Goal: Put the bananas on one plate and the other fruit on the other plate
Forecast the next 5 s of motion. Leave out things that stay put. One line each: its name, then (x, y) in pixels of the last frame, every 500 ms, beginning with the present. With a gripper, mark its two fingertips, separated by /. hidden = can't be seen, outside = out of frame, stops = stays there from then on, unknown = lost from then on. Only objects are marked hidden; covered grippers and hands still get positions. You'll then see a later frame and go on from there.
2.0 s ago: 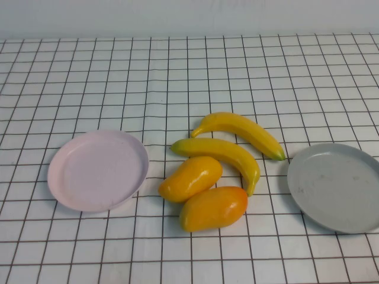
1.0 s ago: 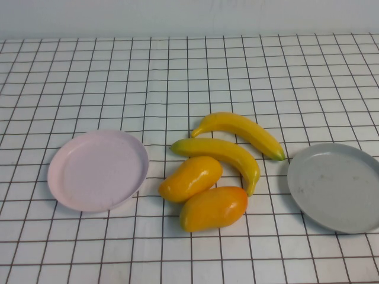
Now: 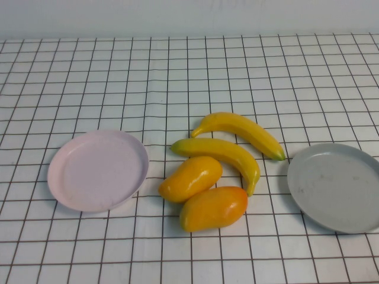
large orange mango with green tip: (214, 209) (214, 209) (214, 209) (214, 209) (215, 210) (215, 209) (172, 180) (99, 151) (75, 166) (76, 172) (67, 169)
robot's left gripper: outside outside (5, 203)/(5, 203) (124, 145)/(154, 168) (205, 186)/(220, 222) (211, 193)/(224, 223) (199, 155)/(217, 184) (66, 139)/(94, 154) (57, 160)/(84, 173) (63, 156)/(97, 170) (137, 139)/(165, 166)

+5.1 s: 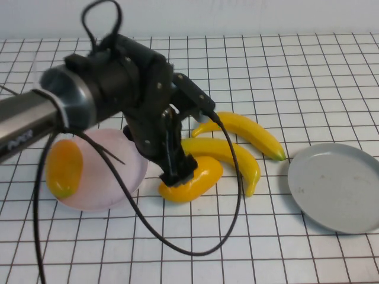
smaller yellow-orange mango: (191, 179) (193, 181) (189, 164) (96, 144) (102, 151) (108, 157) (111, 159) stops
robot's left gripper: (151, 150)/(176, 179) (177, 176)/(198, 206) (176, 162)/(195, 184) (81, 147)/(110, 158) (85, 156)/(121, 166) (92, 133)/(97, 135) (13, 194)/(13, 194) outside outside outside outside

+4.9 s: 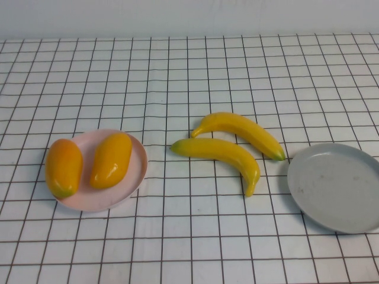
yellow banana: (224, 156) (224, 156) (224, 156) (224, 156) (224, 156) (224, 156) (224, 156) (225, 152) (260, 103) (351, 149) (351, 168)
robot's right gripper: outside outside outside outside outside (376, 116)/(376, 116) (250, 140)/(264, 125) (234, 169)/(246, 154) (272, 117)/(288, 107) (375, 182)/outside (355, 163)/outside

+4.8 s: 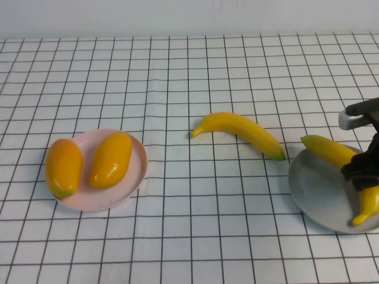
yellow banana: (351, 166) (351, 171) (351, 172) (352, 172) (352, 172) (354, 171) (356, 170) stops
yellow banana: (240, 130) (240, 130) (240, 130) (253, 127) (274, 122) (295, 139) (317, 161) (339, 184) stops
robot's right gripper: (359, 185)/outside (310, 122)/(333, 109) (257, 138)/(272, 124) (245, 139)/(255, 131) (267, 121)/(282, 114) (341, 196)/(358, 187) (354, 199)/outside outside outside outside outside

